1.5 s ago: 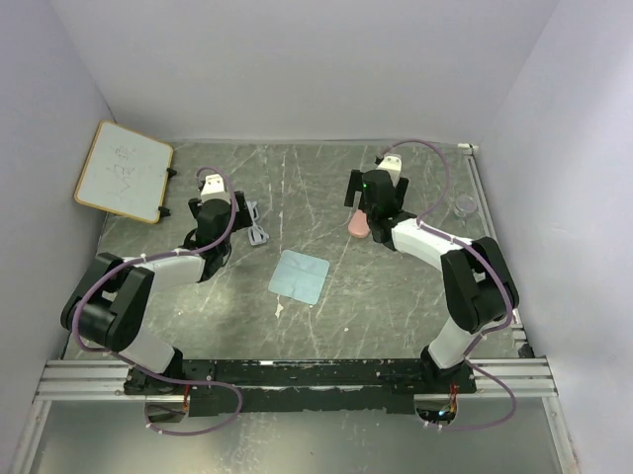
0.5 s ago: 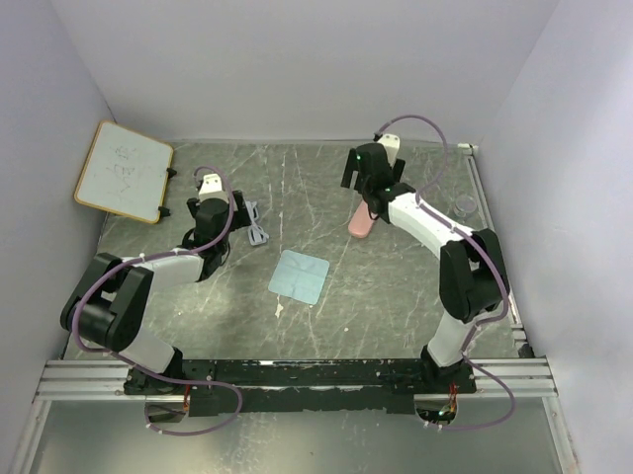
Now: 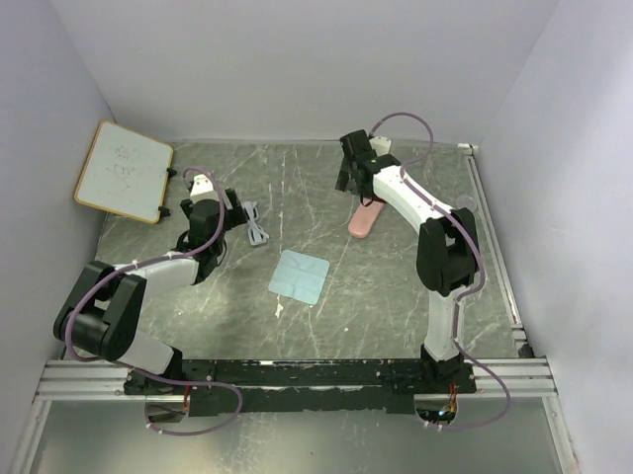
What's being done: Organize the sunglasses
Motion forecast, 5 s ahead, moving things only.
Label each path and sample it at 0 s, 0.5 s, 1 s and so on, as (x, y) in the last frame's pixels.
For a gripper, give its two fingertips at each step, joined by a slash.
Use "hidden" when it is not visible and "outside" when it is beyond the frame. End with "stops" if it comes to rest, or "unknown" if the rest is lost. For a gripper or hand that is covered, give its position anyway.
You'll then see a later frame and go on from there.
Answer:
pink glasses case: (367, 216) (367, 216) (367, 216) (367, 216) (363, 222) (341, 230) (322, 225) (316, 225) stops
robot's right gripper: (348, 189)/(377, 197) (349, 209)/(377, 219) (356, 213)/(382, 224) (356, 214)/(377, 222) (355, 220)/(374, 224) (332, 232)/(351, 228) (313, 226)/(330, 218) (306, 228)/(322, 219) (304, 230)/(323, 220) (301, 221)/(320, 210) (308, 235)/(327, 223)

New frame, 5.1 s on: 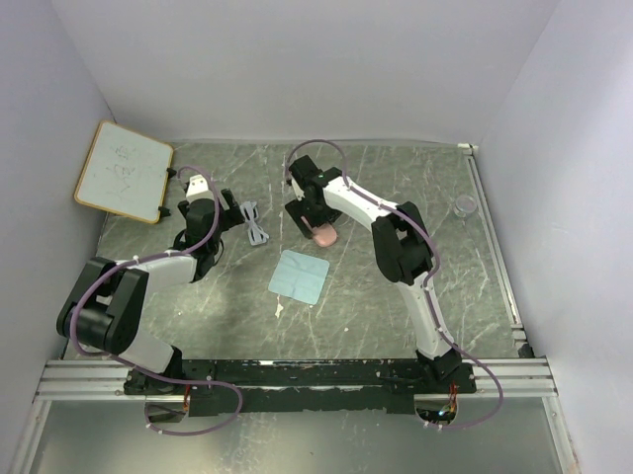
pink glasses case: (316, 226) (316, 226) (315, 226) (315, 226) (316, 227) (314, 221) (301, 191) (297, 186) (298, 182) (292, 185) (281, 195)
robot's left gripper: (208, 211)/(235, 203) (208, 210)/(235, 203) (207, 211)/(234, 203) (207, 211)/(234, 203) (207, 211)/(235, 203) (208, 211)/(235, 203) (214, 212)/(240, 206) (227, 197)/(247, 194) (254, 194)/(261, 197) (263, 187)/(267, 194) (269, 182)/(275, 195)
robot's right gripper: (308, 237)/(328, 225) (308, 236)/(327, 224) (308, 236)/(325, 225) (309, 235)/(324, 225) (309, 235)/(324, 225) (309, 231)/(325, 220) (294, 204)/(308, 193) (294, 197)/(304, 185) (292, 196)/(299, 183) (287, 199)/(293, 186) (273, 211)/(279, 198)

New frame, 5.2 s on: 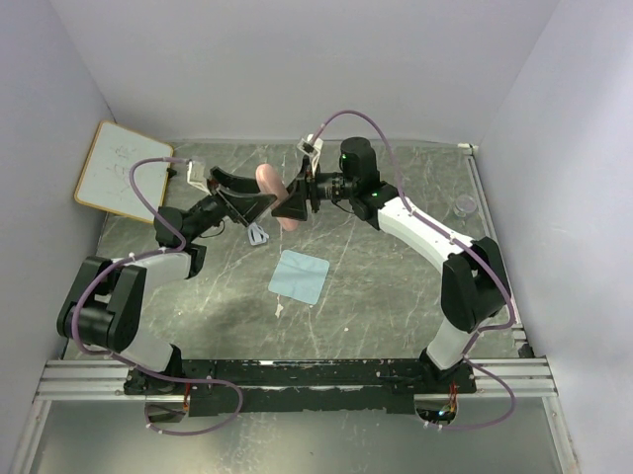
pink glasses case: (277, 198) (278, 194) (280, 191) (281, 188) (287, 173) (283, 174) (279, 177) stops
robot's left gripper: (269, 183)/(276, 197) (274, 186)/(278, 201) (272, 188)/(273, 200) (274, 176)/(274, 189) (277, 160)/(277, 175) (279, 165)/(278, 178) (277, 166)/(278, 180) (277, 167)/(278, 181) (278, 169)/(278, 183) stops
robot's right gripper: (273, 212)/(278, 199) (272, 213)/(275, 200) (272, 213)/(275, 200) (277, 204)/(280, 191) (282, 186)/(284, 172) (279, 189)/(281, 177) stops

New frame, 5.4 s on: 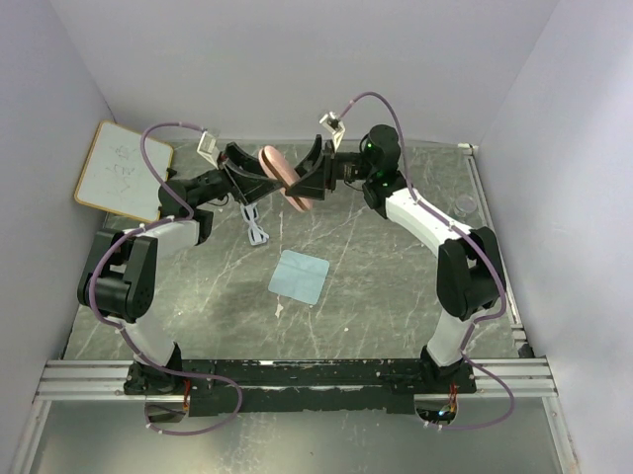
pink glasses case: (285, 179) (289, 177) (292, 177) (294, 178) (297, 170) (299, 170) (296, 175) (300, 192) (303, 209) stops
robot's left gripper: (282, 172)/(282, 184) (285, 174)/(284, 187) (287, 174)/(286, 188) (289, 176)/(288, 191) (288, 187)/(288, 199) (286, 185)/(288, 201) (270, 174)/(279, 188) (261, 168)/(270, 182) stops
robot's right gripper: (287, 190)/(286, 179) (296, 183)/(294, 173) (300, 181)/(296, 172) (304, 178)/(298, 173) (312, 165)/(305, 160) (314, 164)/(307, 157) (305, 171)/(305, 163) (302, 201)/(307, 197) (303, 207)/(310, 204) (298, 207)/(307, 203) (298, 211)/(309, 205)

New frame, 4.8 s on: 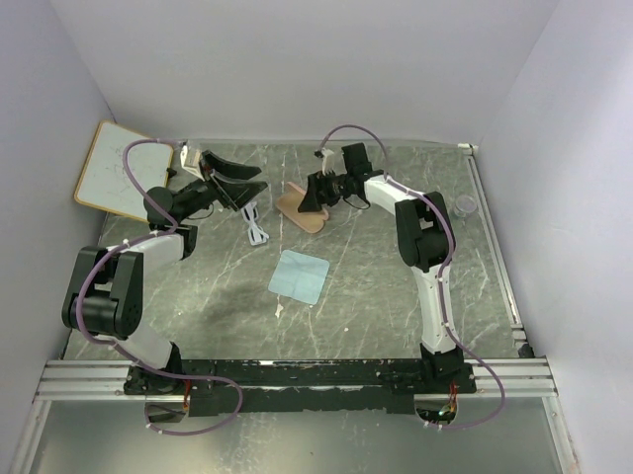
robot's left gripper: (259, 170)/(266, 184) (259, 171)/(266, 185) (262, 175)/(267, 186) (263, 177)/(268, 187) (263, 178)/(268, 188) (263, 177)/(268, 188) (263, 178)/(268, 188) (263, 178)/(268, 188) (263, 179)/(269, 189) (267, 183)/(275, 191) (289, 210)/(303, 218)
robot's right gripper: (298, 211)/(309, 205) (303, 213)/(318, 206) (314, 192)/(329, 188) (319, 208)/(319, 208) (322, 214)/(323, 214) (331, 211)/(331, 211) (332, 204)/(333, 204) (333, 198)/(334, 198) (333, 198)/(334, 198) (337, 189)/(343, 189) (329, 224)/(342, 223)

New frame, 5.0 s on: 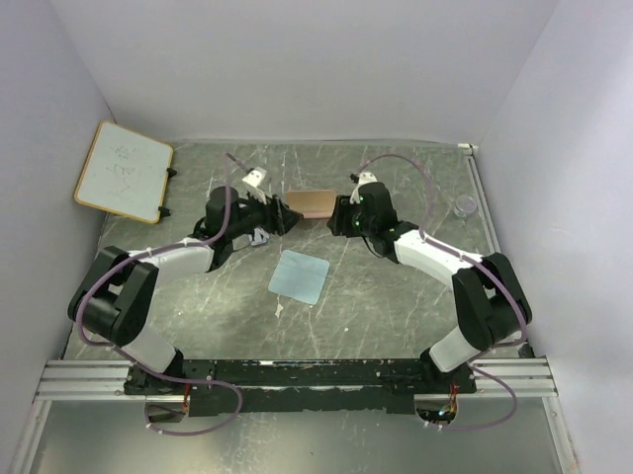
robot's left gripper: (289, 208)/(303, 216) (275, 238)/(293, 247) (274, 248)/(289, 254) (277, 248)/(290, 254) (283, 249)/(291, 254) (285, 250)/(290, 253) stops
robot's right gripper: (329, 223)/(342, 222) (328, 241)/(343, 240) (324, 250)/(335, 249) (323, 253)/(334, 251) (322, 253)/(333, 251) (322, 253)/(333, 251) (324, 264)/(331, 263) (322, 263)/(328, 262) (324, 263)/(326, 263) (325, 258)/(325, 258) (323, 249)/(323, 249)

